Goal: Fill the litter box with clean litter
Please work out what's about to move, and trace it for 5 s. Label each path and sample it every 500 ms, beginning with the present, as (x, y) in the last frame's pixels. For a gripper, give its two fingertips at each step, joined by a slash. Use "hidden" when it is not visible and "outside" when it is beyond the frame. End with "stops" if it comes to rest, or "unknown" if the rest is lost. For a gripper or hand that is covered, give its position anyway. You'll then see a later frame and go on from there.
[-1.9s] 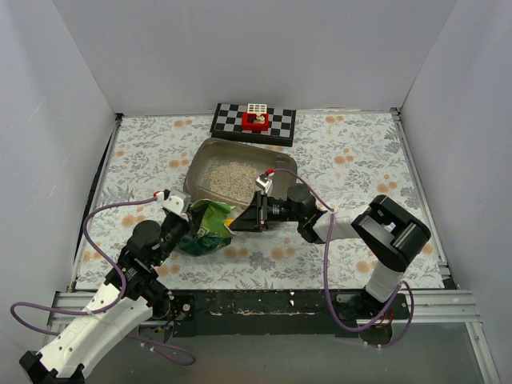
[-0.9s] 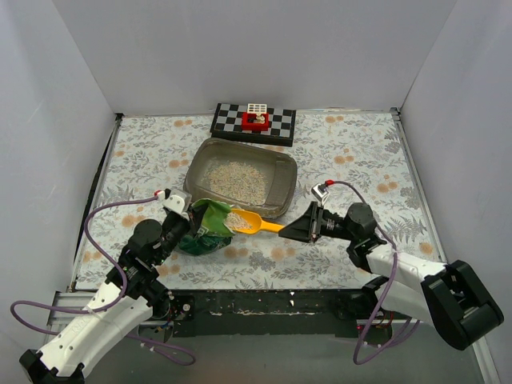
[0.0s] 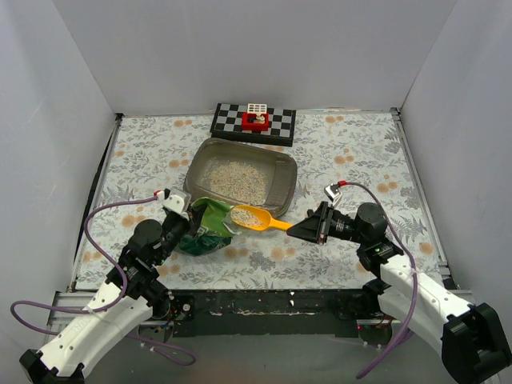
yellow plastic scoop: (260, 220) (268, 195) (280, 171) (276, 166) (275, 185) (264, 206) (248, 216) (239, 215) (235, 214) (232, 214) (226, 215)
robot's right gripper: (287, 229)/(288, 231) (292, 208)/(293, 210) (291, 173)/(294, 175) (283, 172)/(288, 172) (287, 184)/(293, 182) (280, 218)/(284, 216) (259, 220)/(263, 218) (244, 216)/(248, 214) (242, 214)/(246, 213) (236, 215)/(241, 213) (231, 219)/(236, 218)

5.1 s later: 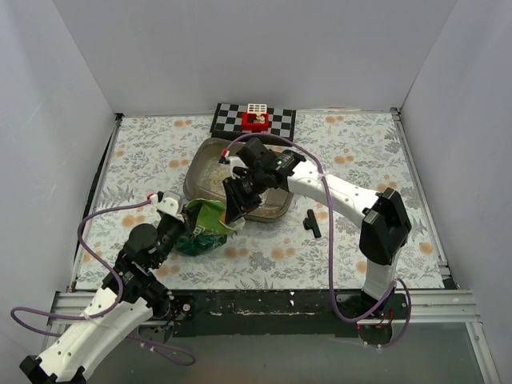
yellow plastic scoop: (225, 215) hidden hidden (221, 228) (243, 228) (253, 232) (257, 235) (261, 220) (265, 180) (275, 175) (265, 164)
robot's right gripper: (227, 222)/(231, 221) (218, 233)/(221, 232) (217, 234)/(218, 233) (227, 234)/(229, 233) (258, 235)/(259, 234) (274, 243)/(274, 243) (281, 250)/(282, 250) (285, 236)/(286, 237) (281, 196)/(284, 198) (280, 184)/(284, 185) (270, 175)/(276, 172)

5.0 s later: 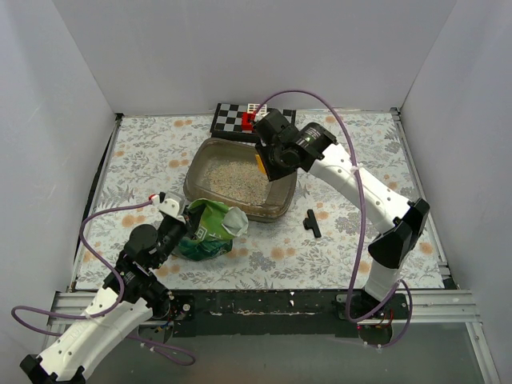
yellow plastic scoop: (264, 163) (340, 170) (342, 175) (343, 185) stops
green litter bag: (208, 230) (208, 230) (211, 230) (232, 230) (243, 228) (241, 230) (241, 230) (241, 231) (240, 232) (243, 234) (246, 233)
robot's left gripper: (202, 203)/(204, 204) (204, 204)/(206, 205) (214, 204)/(216, 205) (239, 203)/(241, 204) (235, 199)/(236, 200) (226, 202)/(227, 202) (224, 202)/(225, 203) (223, 202)/(224, 203) (219, 203)/(223, 204) (221, 212)/(231, 218) (235, 218)/(236, 220)
robot's right gripper: (271, 176)/(277, 173) (340, 186)/(347, 187) (342, 187)/(347, 188) (335, 204)/(347, 207) (325, 181)/(341, 178) (297, 231)/(303, 217) (285, 227)/(287, 210) (275, 222)/(275, 210) (272, 218)/(272, 218) (278, 224)/(278, 224) (282, 224)/(282, 224)

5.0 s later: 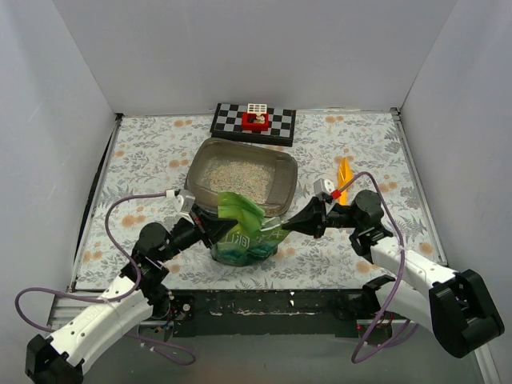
green litter bag: (246, 233) (251, 237) (253, 249) (255, 251) (256, 252) (253, 251) (251, 250) (249, 250) (247, 248) (256, 241) (261, 248)
robot's left gripper: (236, 219)/(237, 220) (234, 228)/(235, 229) (230, 251)/(231, 251) (231, 256)/(233, 255) (228, 255)/(229, 254) (227, 253)/(228, 252) (227, 252)/(228, 252) (227, 252)/(228, 251) (217, 224)/(220, 224) (238, 225)/(244, 232) (248, 225)/(253, 240)
robot's right gripper: (282, 224)/(282, 224) (288, 227)/(288, 227) (292, 250)/(292, 250) (292, 262)/(292, 262) (286, 222)/(292, 214) (276, 261)/(277, 243) (273, 265)/(273, 247) (274, 271)/(275, 255) (271, 260)/(271, 260) (278, 247)/(278, 247) (280, 254)/(280, 254)

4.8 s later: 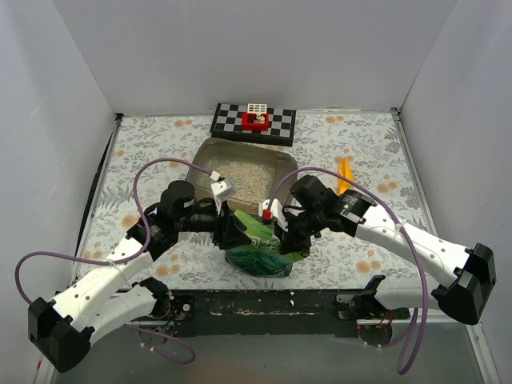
green litter bag: (261, 247) (262, 250) (262, 250) (261, 251) (248, 250) (249, 249) (250, 248) (249, 245) stops
robot's left gripper: (246, 229)/(251, 240) (253, 226)/(256, 245) (254, 237)/(256, 252) (255, 239)/(256, 241) (240, 234)/(242, 236) (240, 233)/(241, 235) (240, 231)/(241, 233) (238, 229)/(239, 231) (238, 228)/(239, 230) stops
robot's right gripper: (280, 252)/(280, 252) (280, 255)/(280, 255) (281, 252)/(281, 252) (282, 249)/(282, 249) (268, 236)/(268, 236) (274, 219)/(282, 205) (310, 219)/(329, 214) (306, 227)/(322, 223) (303, 226)/(315, 222) (309, 223)/(312, 221) (315, 218)/(315, 218)

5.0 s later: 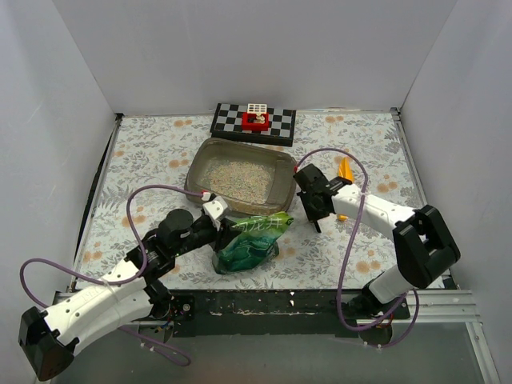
black bag clip: (314, 219) (309, 203) (290, 187) (288, 190) (281, 190) (275, 189) (273, 188) (271, 189) (270, 189) (271, 188) (278, 185)
robot's left gripper: (236, 224)/(240, 229) (234, 196)/(245, 208) (269, 178)/(277, 186) (269, 171)/(270, 180) (267, 169)/(265, 178) (268, 170)/(266, 175) (269, 172)/(268, 175) (266, 172)/(266, 175) (265, 174)/(265, 176) (267, 172)/(267, 174) (264, 174)/(266, 181)
robot's right gripper: (315, 217)/(315, 217) (315, 199)/(315, 199) (297, 187)/(297, 187) (296, 192)/(296, 192) (290, 190)/(290, 190) (283, 187)/(283, 187) (281, 190)/(281, 190) (294, 199)/(298, 187) (281, 194)/(285, 182) (277, 193)/(280, 181) (281, 184)/(281, 184)

